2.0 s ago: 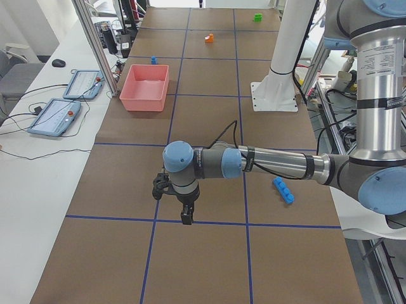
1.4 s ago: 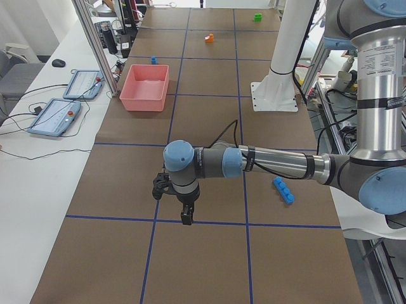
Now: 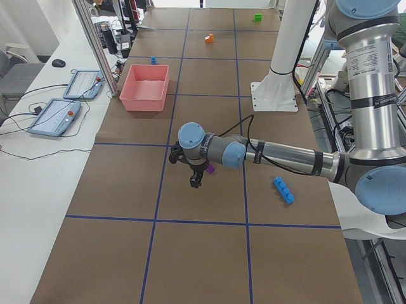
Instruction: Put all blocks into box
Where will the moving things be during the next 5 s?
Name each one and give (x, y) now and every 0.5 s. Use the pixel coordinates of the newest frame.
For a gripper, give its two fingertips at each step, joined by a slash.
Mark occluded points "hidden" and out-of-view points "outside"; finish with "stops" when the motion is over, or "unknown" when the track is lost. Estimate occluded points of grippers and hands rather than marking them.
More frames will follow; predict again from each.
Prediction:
long blue block: (284, 190) (284, 190) (284, 190) (284, 190) (284, 190) (284, 190) (284, 190) (285, 190) (285, 189) (263, 164) (236, 134)
robot's left gripper: (200, 184)/(208, 166) (216, 187)/(227, 172) (242, 182)/(255, 169) (255, 183)/(269, 173) (267, 185)/(282, 177) (272, 190)/(287, 181) (276, 191)/(291, 183) (277, 193)/(291, 185) (278, 191)/(288, 186) (272, 172)/(277, 168) (237, 137)/(241, 132)
robot's right gripper: (203, 8)/(202, 4) (203, 9)/(202, 4) (203, 9)/(202, 4) (203, 9)/(203, 5) (203, 9)/(202, 5) (206, 10)/(206, 6) (222, 12)/(221, 8) (232, 13)/(231, 8) (236, 13)/(236, 8) (242, 13)/(241, 8) (248, 14)/(247, 9)

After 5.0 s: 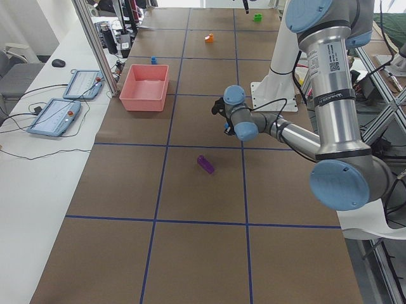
long blue block: (233, 132) (201, 99) (180, 90) (160, 83) (148, 83) (145, 92) (143, 98) stops
green block: (258, 17) (258, 17) (258, 17) (258, 17) (253, 17) (244, 17) (230, 20) (203, 31) (176, 42) (162, 55) (158, 70)
robot's left gripper: (233, 134)/(237, 129) (196, 100)/(200, 95) (165, 82)/(168, 77) (153, 80)/(156, 76) (141, 82)/(144, 79) (137, 84)/(142, 77) (130, 80)/(138, 69) (137, 94)/(146, 82) (152, 126)/(163, 114) (163, 144)/(175, 133) (174, 161)/(187, 150)
robot's right gripper: (249, 14)/(248, 9) (257, 15)/(254, 10) (260, 18)/(257, 14) (259, 19)/(257, 16) (259, 20)/(258, 18) (257, 21)/(256, 19) (226, 17)/(226, 16) (190, 16)/(191, 15) (171, 37)/(173, 36) (156, 60)/(159, 58) (150, 73)/(153, 71)

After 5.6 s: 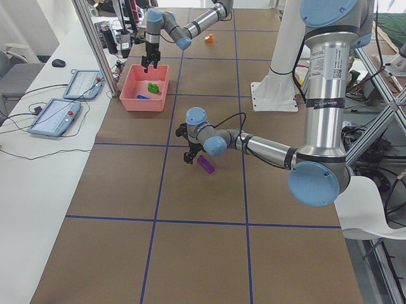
purple block: (206, 165) (206, 162) (205, 156) (183, 119) (166, 94) (155, 81) (146, 77) (138, 79) hidden hidden hidden
robot's left gripper: (191, 163)/(203, 153) (197, 167)/(209, 158) (201, 156)/(205, 152) (178, 119)/(182, 115) (157, 92)/(161, 88) (148, 81)/(151, 77) (141, 77)/(144, 73) (132, 80)/(134, 76) (132, 83)/(137, 74) (132, 81)/(139, 70) (131, 103)/(140, 90)
robot's right gripper: (147, 73)/(156, 69) (147, 65)/(155, 61) (166, 45)/(172, 42) (188, 40)/(192, 37) (202, 43)/(204, 38) (209, 43)/(210, 38) (210, 43)/(211, 40) (207, 39)/(208, 37) (182, 41)/(183, 39) (153, 54)/(156, 52) (143, 67)/(149, 63)

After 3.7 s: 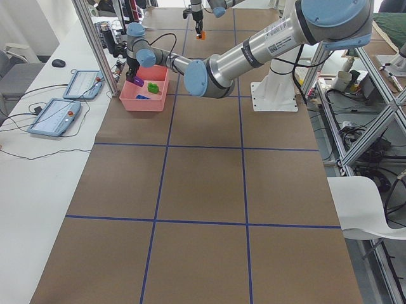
purple block: (135, 80) hidden hidden hidden hidden hidden hidden hidden (143, 91) stops
orange block: (201, 35) hidden hidden hidden hidden (145, 81) stops
small blue block: hidden hidden hidden (154, 60) (154, 60) (153, 60) (153, 60) (153, 60) (153, 63) (151, 71) (150, 80)
robot's left gripper: (132, 82)/(135, 78) (130, 80)/(137, 71) (133, 85)/(140, 73) (127, 115)/(136, 101) (117, 140)/(130, 126) (118, 145)/(131, 131) (119, 144)/(132, 130) (140, 151)/(151, 135) (164, 171)/(173, 153) (175, 189)/(183, 170) (178, 192)/(186, 172)
robot's right gripper: (201, 39)/(202, 37) (171, 44)/(173, 41) (148, 59)/(151, 58) (141, 66)/(149, 62) (141, 57)/(148, 52) (149, 60)/(154, 53) (154, 65)/(158, 58) (156, 65)/(158, 61) (151, 58)/(153, 55) (142, 53)/(144, 51) (143, 69)/(147, 65)

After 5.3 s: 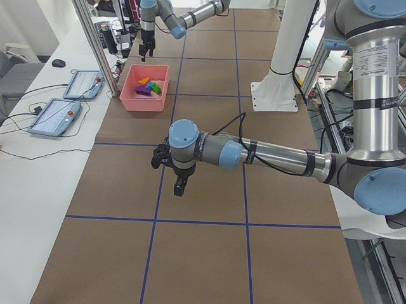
robot's left gripper: (181, 193)/(188, 173) (184, 199)/(190, 178) (183, 205)/(189, 183) (182, 206)/(189, 184) (189, 211)/(194, 189) (191, 210)/(196, 188) (190, 216)/(195, 194) (189, 219)/(195, 197) (189, 219)/(194, 197) (190, 221)/(195, 198) (192, 223)/(197, 200)
robot's right gripper: (145, 61)/(152, 57) (172, 32)/(175, 27) (199, 10)/(199, 5) (210, 6)/(210, 1) stops

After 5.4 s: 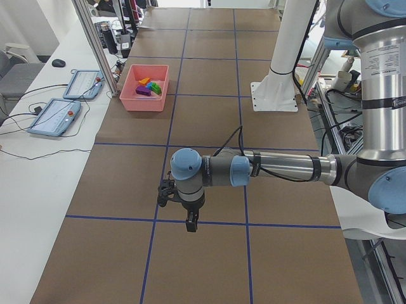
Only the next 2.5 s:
robot's left gripper: (194, 228)/(198, 205) (193, 227)/(197, 204) (193, 224)/(197, 201) (191, 222)/(195, 199) stops

